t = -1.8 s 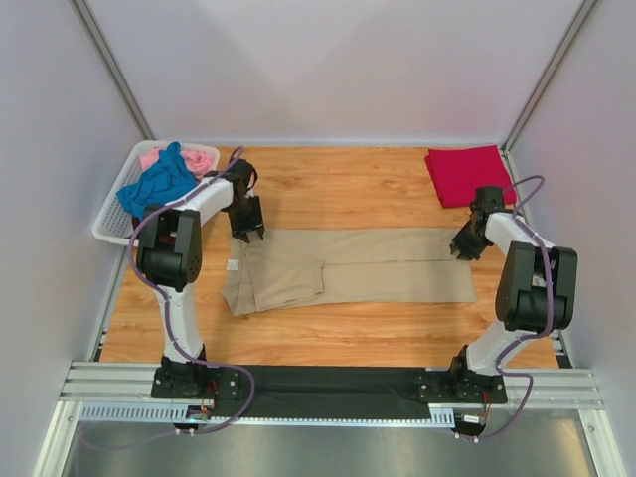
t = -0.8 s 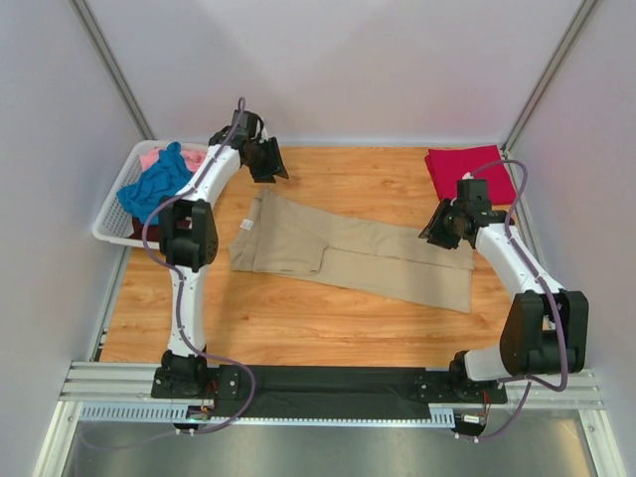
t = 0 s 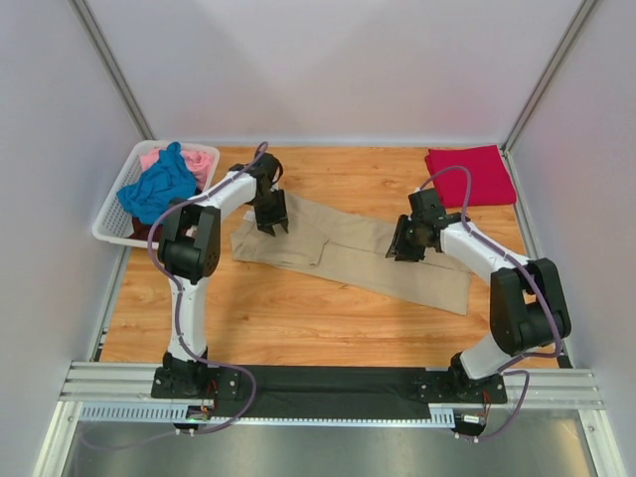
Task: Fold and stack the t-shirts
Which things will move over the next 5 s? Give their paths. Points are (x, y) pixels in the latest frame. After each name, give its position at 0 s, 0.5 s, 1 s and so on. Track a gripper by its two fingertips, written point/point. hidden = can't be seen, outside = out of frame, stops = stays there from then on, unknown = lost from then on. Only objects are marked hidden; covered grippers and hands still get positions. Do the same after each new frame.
tan t-shirt: (347, 250) (351, 242) (355, 233) (356, 234) (349, 235) (349, 235) (349, 235) (349, 235) (349, 237) (347, 240) (346, 241)
robot's left gripper: (275, 234)/(287, 231) (293, 191)/(302, 186) (292, 192)/(302, 185) (286, 208)/(299, 204) (288, 195)/(300, 191) (287, 197)/(297, 192) (337, 252)/(347, 251) (375, 280)/(380, 280) (364, 290)/(367, 291) (346, 302)/(350, 303) (323, 307)/(329, 308)
robot's right gripper: (388, 255)/(395, 257) (384, 259)/(393, 260) (387, 283)/(393, 283) (385, 290)/(392, 291) (369, 300)/(377, 300) (378, 296)/(387, 296) (400, 261)/(408, 262) (422, 266)/(430, 267) (427, 268)/(435, 269) (424, 271)/(433, 272) (410, 292)/(418, 293)

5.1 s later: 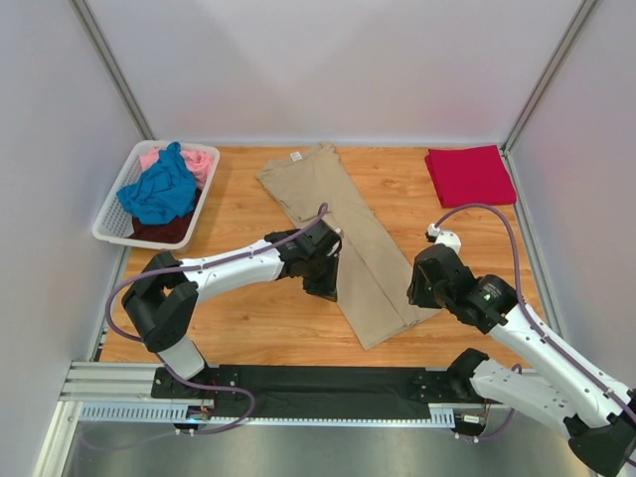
tan t-shirt: (346, 241) (346, 241) (346, 241) (342, 246) (331, 259) (319, 263) stops
robot's left gripper: (336, 299)/(336, 299) (359, 273)/(359, 273) (372, 310)/(372, 310) (363, 321)/(363, 321) (314, 340)/(314, 340) (317, 329)/(317, 329) (334, 335)/(337, 336) (334, 335)/(336, 336) (333, 335)/(336, 336) (333, 335)/(335, 335) (326, 335)/(334, 336)
robot's right gripper: (409, 292)/(417, 293) (412, 289)/(420, 290) (419, 297)/(426, 298) (418, 300)/(426, 301) (399, 313)/(406, 314) (378, 334)/(387, 335) (370, 347)/(378, 348) (370, 354)/(378, 355) (367, 356)/(378, 357) (378, 359)/(378, 359) (382, 358)/(384, 359)

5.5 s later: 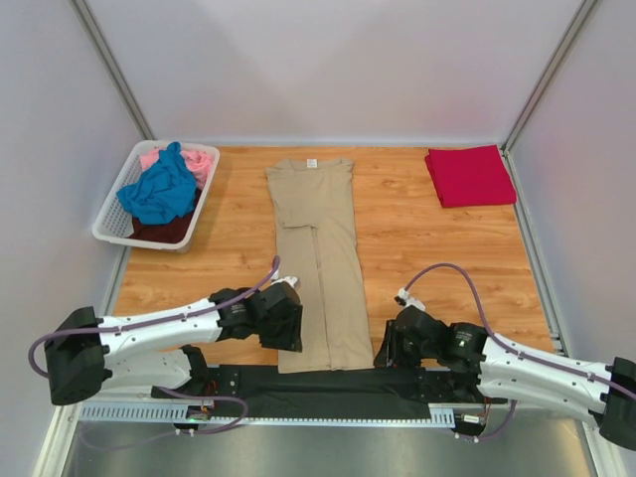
tan t-shirt: (319, 263) (319, 263) (319, 263) (318, 264) (318, 264) (318, 264) (317, 262) (315, 242) (315, 229) stops
robot's left gripper: (289, 346)/(302, 348) (273, 362)/(288, 360) (286, 361)/(290, 361) (279, 363)/(284, 363) (278, 365)/(286, 364) (283, 366)/(283, 366) (287, 355)/(287, 355) (282, 304)/(282, 304) (285, 247)/(285, 247) (285, 232)/(285, 232) (281, 234)/(281, 234)
robot's right gripper: (375, 363)/(382, 364) (369, 363)/(376, 364) (370, 363)/(374, 364) (374, 362)/(374, 362) (368, 365)/(375, 366) (372, 365)/(372, 365) (368, 351)/(368, 351) (356, 304)/(356, 304) (347, 244)/(347, 244) (352, 228)/(352, 228) (350, 231)/(350, 231)

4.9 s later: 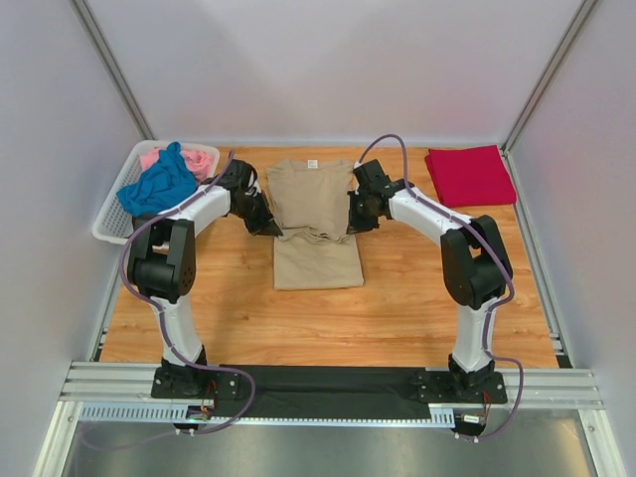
robot's left gripper: (281, 234)/(281, 234) (280, 237)/(280, 237) (280, 233)/(280, 233) (282, 227)/(282, 227) (277, 225)/(280, 224) (282, 223)/(284, 222) (282, 218)/(284, 217) (271, 220)/(274, 219) (288, 252)/(292, 252) (284, 250)/(288, 249) (290, 287)/(294, 285)
robot's right gripper: (350, 231)/(350, 231) (351, 229)/(351, 229) (353, 225)/(353, 225) (354, 219)/(354, 219) (352, 213)/(355, 214) (356, 221)/(358, 221) (354, 226)/(357, 227) (361, 240)/(370, 241) (354, 262)/(359, 263) (358, 269)/(363, 270) (346, 276)/(349, 277)

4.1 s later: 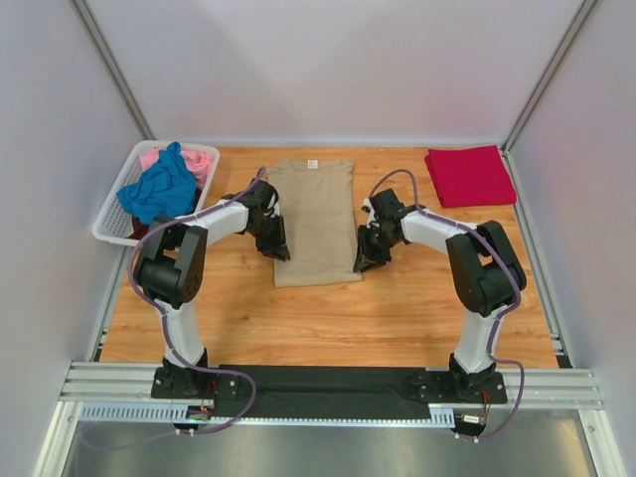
tan t-shirt: (315, 223) (315, 224) (314, 225) (314, 227) (314, 227) (314, 227) (314, 227) (314, 227) (314, 227) (314, 238) (313, 251)
robot's left gripper: (287, 258)/(290, 257) (286, 250)/(290, 249) (289, 287)/(293, 285) (267, 279)/(276, 276) (265, 298)/(275, 294) (268, 295)/(279, 289) (272, 303)/(282, 296) (273, 301)/(283, 294) (274, 298)/(283, 291) (278, 291)/(278, 291) (276, 309)/(276, 309)
robot's right gripper: (355, 269)/(360, 269) (357, 269)/(361, 269) (346, 276)/(349, 277) (357, 277)/(367, 278) (354, 286)/(362, 287) (351, 288)/(361, 290) (358, 284)/(367, 286) (354, 281)/(362, 284) (355, 282)/(362, 284) (358, 284)/(359, 284) (363, 303)/(363, 303)

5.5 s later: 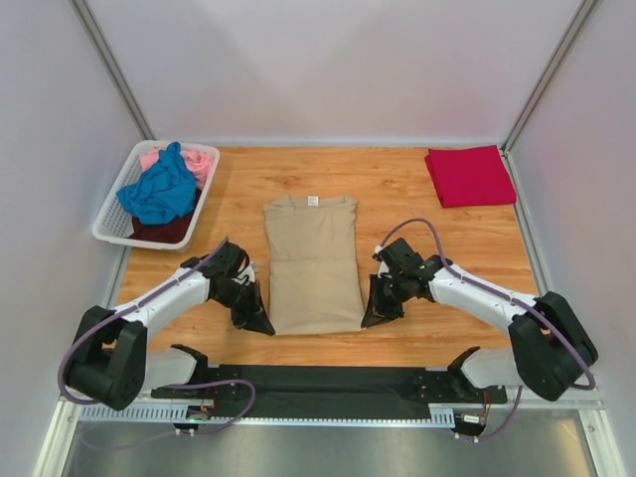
tan t-shirt: (314, 265) (314, 268) (313, 270) (312, 259) (312, 254) (310, 247) (308, 240) (307, 234) (307, 227) stops
robot's left gripper: (273, 332)/(273, 332) (271, 342)/(271, 342) (271, 330)/(271, 330) (271, 296)/(271, 296) (272, 261)/(272, 261) (270, 225)/(270, 225) (278, 204)/(278, 204) (277, 205)/(277, 205) (272, 188)/(281, 178) (275, 212)/(285, 203) (274, 229)/(285, 222)
robot's right gripper: (363, 325)/(363, 325) (367, 332)/(367, 332) (366, 324)/(366, 324) (360, 297)/(360, 297) (359, 262)/(359, 262) (352, 231)/(352, 231) (352, 217)/(352, 217) (351, 212)/(351, 212) (347, 192)/(355, 195) (345, 212)/(356, 216) (344, 240)/(354, 243)

